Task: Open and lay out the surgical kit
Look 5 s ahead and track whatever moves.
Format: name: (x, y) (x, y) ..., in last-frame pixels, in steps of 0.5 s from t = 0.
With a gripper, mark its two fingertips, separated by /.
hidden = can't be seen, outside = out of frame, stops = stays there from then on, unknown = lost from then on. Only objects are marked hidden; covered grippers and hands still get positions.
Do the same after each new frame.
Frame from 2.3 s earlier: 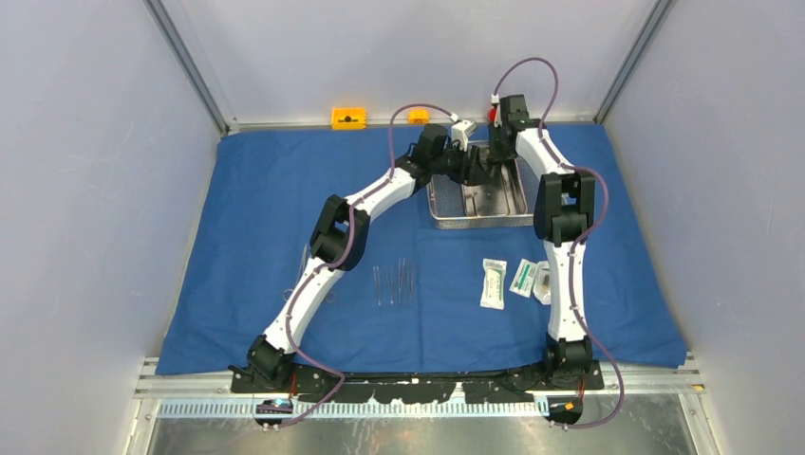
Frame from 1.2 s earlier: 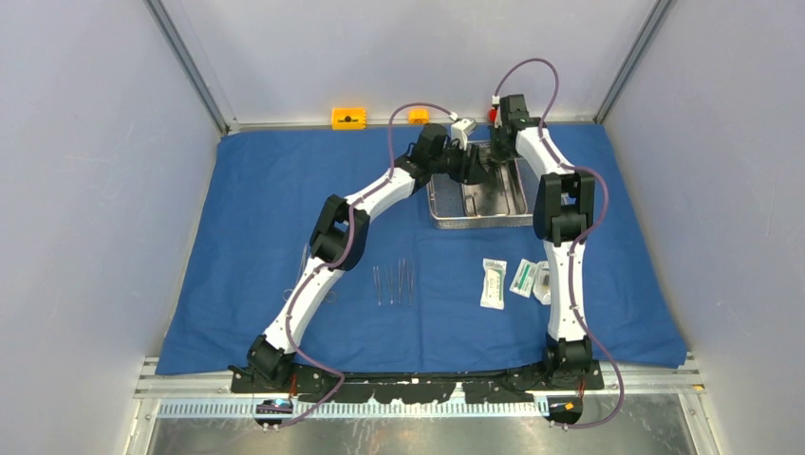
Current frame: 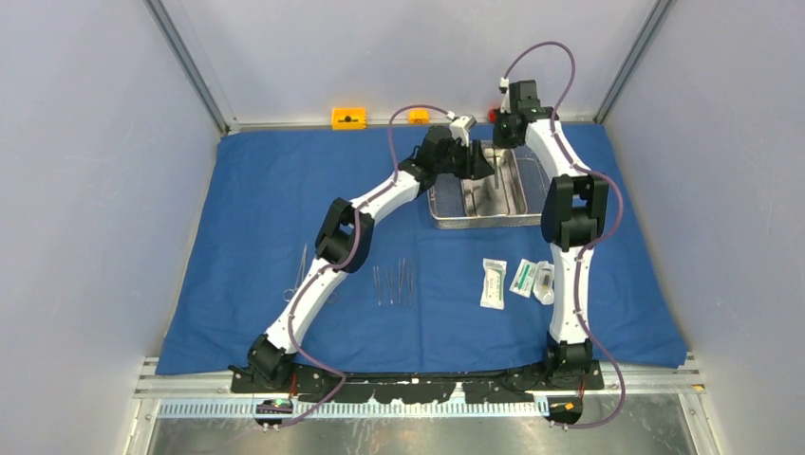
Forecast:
robot's left gripper: (485, 169)/(495, 171) (488, 165)/(499, 168) (493, 167)/(504, 171) (492, 168)/(503, 175) (483, 151)/(494, 161) (459, 168)/(470, 176) stops
robot's right gripper: (493, 147)/(493, 147) (495, 144)/(495, 144) (497, 146)/(497, 146) (501, 144)/(507, 145) (497, 145)/(508, 147) (486, 166)/(497, 167) (488, 171)/(500, 172) (488, 166)/(493, 166) (489, 161)/(490, 161) (488, 160)/(488, 160) (484, 161)/(495, 163)

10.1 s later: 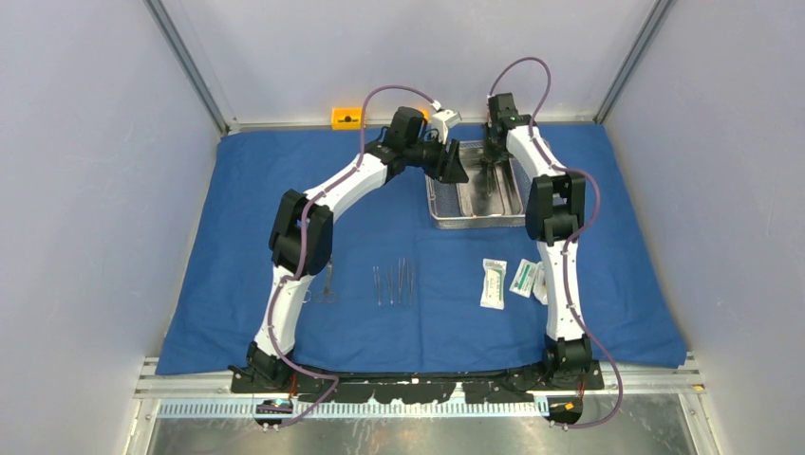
robot's left gripper: (459, 173)/(468, 179) (460, 173)/(468, 179) (460, 174)/(469, 179) (460, 174)/(469, 179) (463, 170)/(470, 174) (474, 175)/(482, 177) (478, 181)/(486, 182) (488, 178)/(499, 178) (495, 172)/(501, 172) stops
robot's right gripper: (487, 162)/(491, 162) (487, 162)/(491, 161) (486, 161)/(490, 161) (488, 161)/(489, 161) (488, 161)/(488, 161) (490, 162)/(490, 162) (491, 150)/(491, 150) (493, 149)/(493, 149) (492, 152)/(492, 152) (495, 148)/(495, 148) (493, 134)/(503, 135)

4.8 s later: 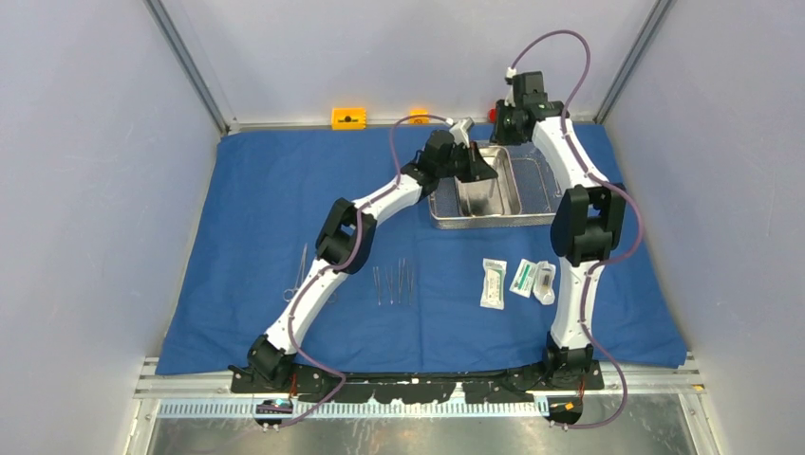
slim metal scalpel handle: (492, 167) (486, 165) (451, 238) (462, 274) (451, 276) (446, 278) stops
robot's left gripper: (497, 174)/(497, 174) (491, 162)/(492, 162) (453, 239)/(454, 239) (465, 272)/(465, 271) (451, 275)/(452, 275) (444, 274)/(444, 274) (449, 276)/(450, 276) (449, 276)/(450, 276) (447, 280)/(448, 279) stops
robot's right gripper: (492, 141)/(498, 142) (508, 110)/(525, 112) (499, 146)/(521, 146) (500, 161)/(523, 161) (503, 171)/(528, 171) (506, 171)/(530, 171) stops

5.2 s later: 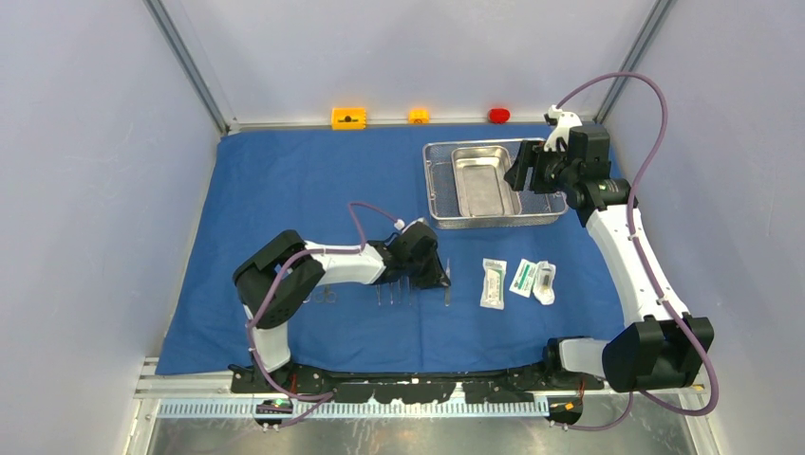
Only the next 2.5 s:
robot's left gripper: (444, 284)/(449, 282) (440, 285)/(449, 282) (421, 214)/(454, 224) (299, 163)/(338, 164) (273, 169)/(314, 172) (271, 170)/(311, 174)

